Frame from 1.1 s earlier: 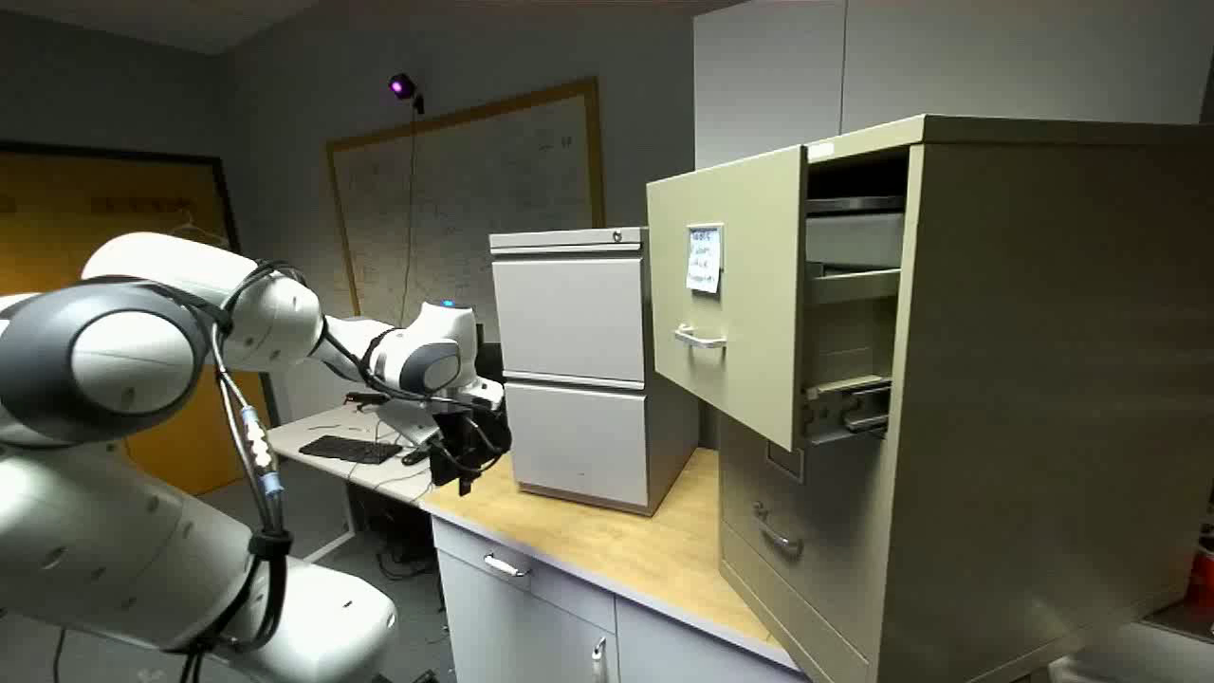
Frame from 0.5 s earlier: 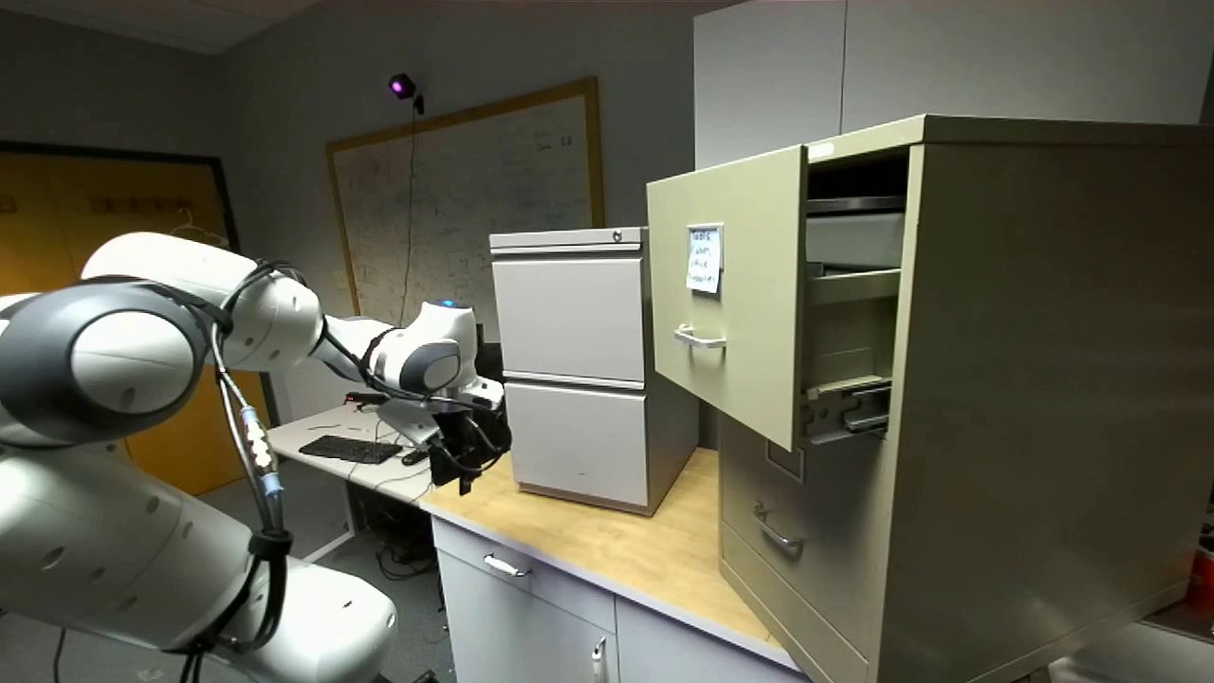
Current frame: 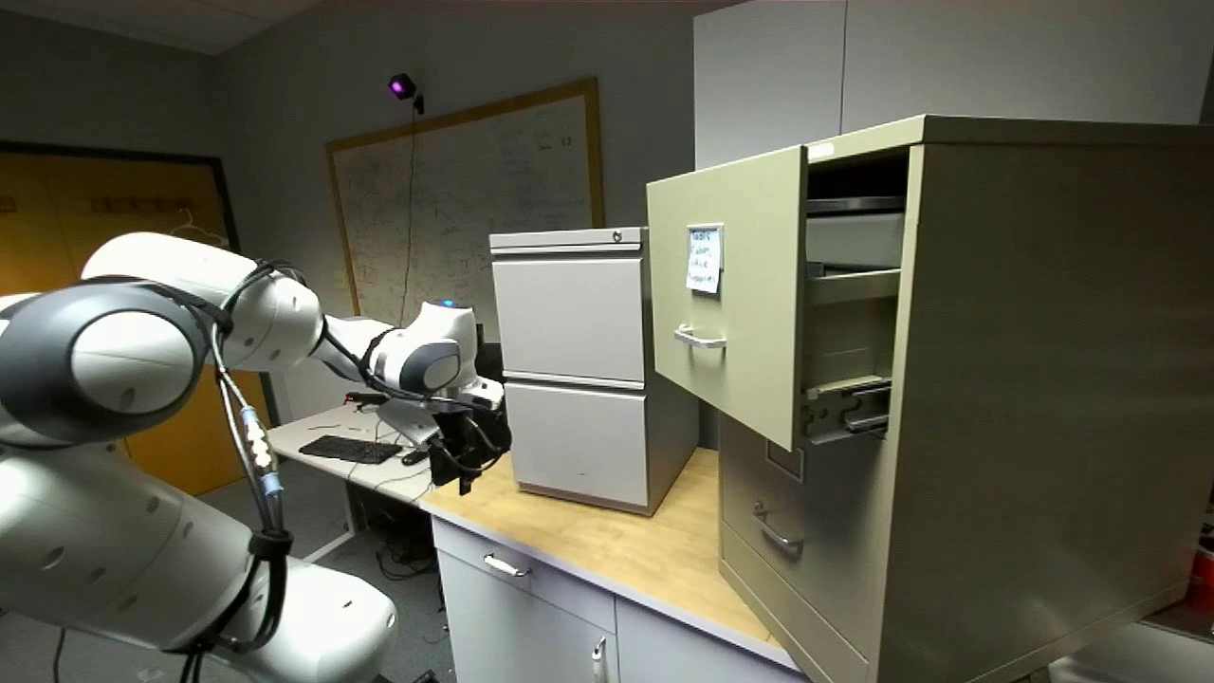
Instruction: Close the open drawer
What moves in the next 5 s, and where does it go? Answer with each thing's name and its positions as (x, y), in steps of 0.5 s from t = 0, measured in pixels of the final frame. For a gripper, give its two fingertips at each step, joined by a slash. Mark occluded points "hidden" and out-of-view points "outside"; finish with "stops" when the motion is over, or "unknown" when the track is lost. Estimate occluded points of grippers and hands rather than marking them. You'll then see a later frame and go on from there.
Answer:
beige metal filing cabinet drawer with note: (766, 294) (766, 294) (766, 294) (766, 294) (766, 294) (768, 294) (770, 294) (773, 294) (778, 294) (794, 290) (804, 287)
gripper: (463, 492)/(436, 470) (467, 489)/(441, 468) (490, 453)/(477, 446) (532, 411)/(532, 411) (567, 364)/(567, 364) (585, 306)/(585, 306) (629, 310)/(629, 310) (673, 330)/(673, 330) (680, 329)/(679, 329) (703, 332)/(703, 332) (725, 330)/(725, 330)

